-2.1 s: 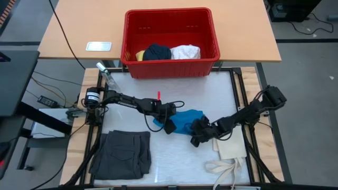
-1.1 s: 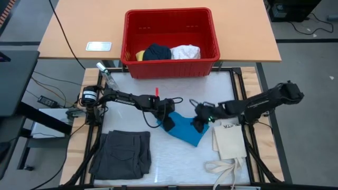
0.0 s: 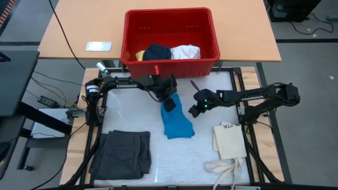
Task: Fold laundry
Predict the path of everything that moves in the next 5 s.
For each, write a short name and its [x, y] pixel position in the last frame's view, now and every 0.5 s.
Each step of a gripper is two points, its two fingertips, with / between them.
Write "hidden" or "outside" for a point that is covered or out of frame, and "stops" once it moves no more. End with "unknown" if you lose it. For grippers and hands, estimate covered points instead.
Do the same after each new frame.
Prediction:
blue garment: [176, 118] [176, 118] [176, 117] [177, 114] [178, 109] [177, 98] [180, 112] [185, 110] [188, 119] [186, 118] [189, 110]
robot's left gripper: [169, 102]/[171, 105] [157, 109]/[160, 112] [160, 107]/[165, 109] [165, 105]/[168, 107] [169, 100]/[169, 101] [170, 99]/[170, 100] [173, 124]/[173, 125] [178, 109]/[178, 109] [177, 111]/[177, 111] [178, 104]/[178, 105] [180, 97]/[180, 98]
robot's right gripper: [189, 112]/[191, 111] [186, 112]/[191, 109] [179, 109]/[185, 108] [172, 104]/[176, 104] [175, 97]/[175, 97] [180, 96]/[180, 96] [182, 122]/[182, 121] [187, 106]/[187, 105] [192, 110]/[192, 110] [190, 109]/[190, 108] [191, 100]/[192, 100]

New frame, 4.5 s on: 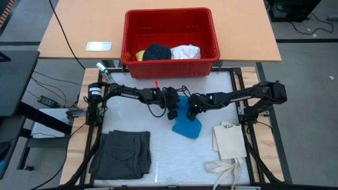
blue garment: [185, 118] [189, 110] [188, 111] [187, 110] [187, 111] [186, 111] [185, 110] [185, 103] [188, 92] [188, 97] [189, 112]
robot's left gripper: [178, 105]/[178, 105] [179, 98]/[179, 98] [182, 98]/[182, 99] [184, 97]/[184, 98] [184, 99]/[184, 100] [185, 98]/[185, 99] [185, 99]/[185, 99] [184, 93]/[183, 93] [176, 79]/[178, 84] [175, 77]/[176, 83] [166, 88]/[167, 93]
robot's right gripper: [190, 110]/[190, 109] [191, 100]/[192, 99] [193, 104]/[196, 101] [192, 101]/[195, 98] [193, 98]/[195, 95] [195, 97]/[197, 96] [194, 96]/[194, 95] [191, 91]/[191, 91] [196, 84]/[197, 84] [195, 83]/[196, 82] [191, 119]/[192, 118]

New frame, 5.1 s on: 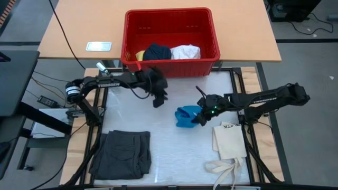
blue garment: [189, 116] [186, 120] [185, 123] [186, 123] [190, 111] [197, 100] [204, 116] [199, 117] [195, 119] stops
robot's left gripper: [167, 95]/[168, 100] [171, 115]/[171, 120] [162, 130]/[164, 135] [162, 134]/[163, 139] [163, 128]/[165, 132] [163, 108]/[165, 113] [173, 110]/[171, 115] [178, 106]/[176, 111] [172, 97]/[171, 102] [171, 108]/[168, 112] [176, 118]/[172, 120]
robot's right gripper: [192, 122]/[194, 120] [197, 130]/[200, 126] [181, 118]/[181, 112] [180, 120]/[179, 115] [187, 102]/[187, 102] [201, 114]/[201, 113] [202, 134]/[205, 129] [193, 117]/[196, 113] [182, 118]/[182, 118] [184, 110]/[185, 108] [197, 118]/[198, 115]

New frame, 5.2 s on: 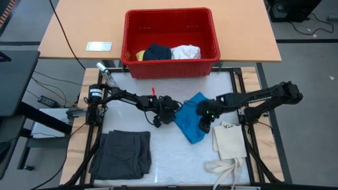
blue garment: [193, 118] [190, 117] [188, 116] [185, 115] [185, 115] [185, 114] [187, 116] [188, 117] [185, 117] [182, 117] [178, 122]
robot's left gripper: [175, 119]/[172, 121] [167, 121]/[167, 121] [172, 130]/[172, 132] [179, 130]/[178, 137] [171, 130]/[169, 137] [168, 125]/[165, 131] [173, 127]/[169, 132] [176, 130]/[172, 133] [173, 132]/[172, 132] [168, 119]/[168, 119] [175, 109]/[175, 109]
robot's right gripper: [199, 127]/[200, 123] [200, 129]/[202, 125] [200, 137]/[201, 134] [200, 143]/[200, 139] [202, 140]/[202, 132] [205, 137]/[204, 129] [207, 144]/[206, 136] [212, 144]/[210, 136] [208, 135]/[208, 132] [206, 135]/[206, 135] [201, 121]/[201, 121]

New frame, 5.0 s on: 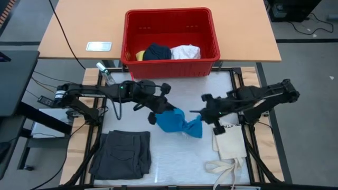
blue garment: [178, 122] [183, 119] [183, 120] [184, 122] [184, 123] [184, 123] [183, 118] [182, 113] [181, 117] [181, 121] [180, 115]
robot's left gripper: [175, 109]/[175, 109] [182, 112]/[182, 112] [182, 107]/[182, 107] [185, 108]/[185, 108] [186, 112]/[186, 112] [180, 102]/[180, 102] [173, 96]/[173, 96] [172, 96]/[172, 96] [173, 101]/[173, 101] [176, 115]/[175, 115] [174, 103]/[174, 103]
robot's right gripper: [201, 121]/[201, 121] [190, 114]/[190, 114] [185, 110]/[184, 109] [185, 113]/[182, 106] [190, 105]/[188, 97] [196, 126]/[196, 119] [191, 132]/[193, 126] [185, 130]/[189, 122] [187, 128]/[187, 127] [202, 129]/[202, 129] [206, 118]/[206, 117]

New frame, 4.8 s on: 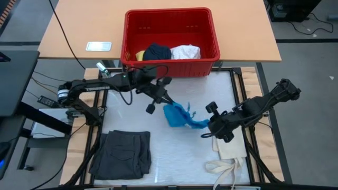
blue garment: [181, 116] [178, 113] [179, 116] [180, 119] [180, 120] [179, 118] [188, 105] [196, 91] [189, 98] [190, 95] [190, 93]
robot's left gripper: [174, 104]/[174, 104] [180, 100]/[180, 100] [183, 106]/[183, 106] [183, 109]/[183, 109] [182, 110]/[182, 110] [182, 110]/[182, 110] [178, 89]/[177, 91] [177, 84]/[177, 89] [186, 80]/[185, 88] [184, 84]/[184, 88] [184, 85]/[183, 89]
robot's right gripper: [207, 126]/[207, 125] [196, 113]/[196, 112] [187, 108]/[187, 107] [183, 109]/[180, 104] [181, 111]/[178, 104] [180, 111]/[178, 106] [190, 92]/[190, 91] [199, 83]/[199, 82] [197, 83]/[197, 82] [199, 80]/[199, 79] [197, 85]/[198, 84]

